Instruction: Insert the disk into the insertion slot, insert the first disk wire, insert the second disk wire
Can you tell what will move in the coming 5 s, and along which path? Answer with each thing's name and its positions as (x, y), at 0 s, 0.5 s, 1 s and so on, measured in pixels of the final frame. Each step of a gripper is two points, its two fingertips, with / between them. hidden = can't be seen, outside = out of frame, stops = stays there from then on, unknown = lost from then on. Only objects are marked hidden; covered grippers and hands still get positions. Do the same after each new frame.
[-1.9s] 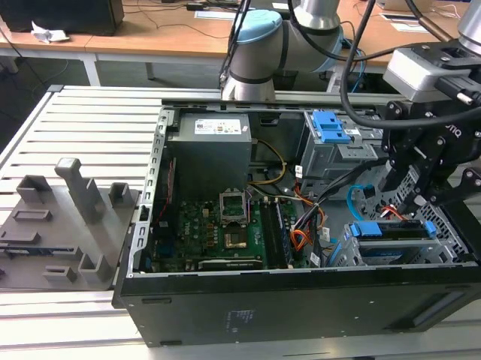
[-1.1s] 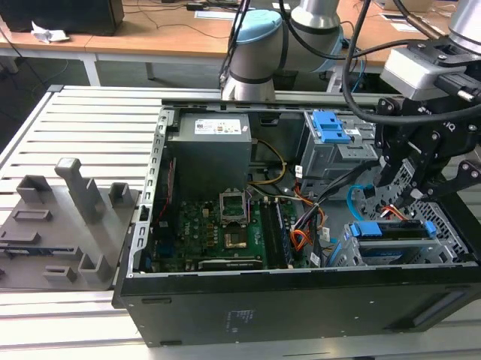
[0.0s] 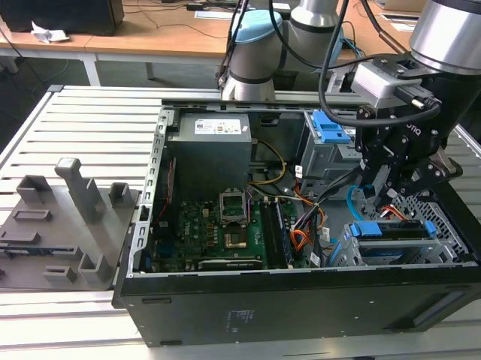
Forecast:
blue SATA cable: (357, 198) (357, 199) (358, 200) (360, 202) (362, 203) (364, 205) (366, 209) (366, 209) (368, 209) stops
gripper: (366, 185)/(382, 202) (369, 190)/(377, 198) (372, 192)/(375, 195) (381, 196)/(384, 199) (384, 202)/(388, 206) (387, 207)/(390, 211) (389, 214)/(392, 218) (388, 215)/(392, 219) (389, 215)/(392, 219) (395, 215)/(399, 219) (395, 215)/(399, 219)

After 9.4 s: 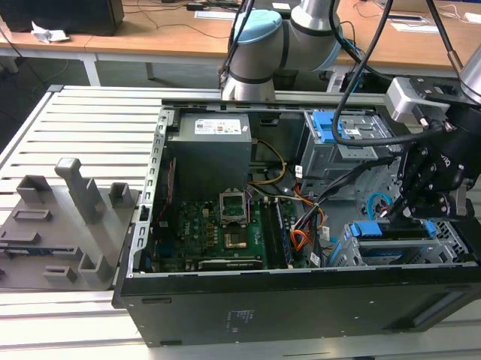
gripper: (398, 214)/(399, 218) (398, 215)/(399, 219) (398, 216)/(399, 220) (398, 216)/(399, 220) (397, 217)/(399, 221) (397, 217)/(399, 221) (400, 210)/(404, 219) (403, 210)/(404, 210) (407, 203)/(408, 204) (401, 203)/(401, 204) (401, 201)/(401, 201)

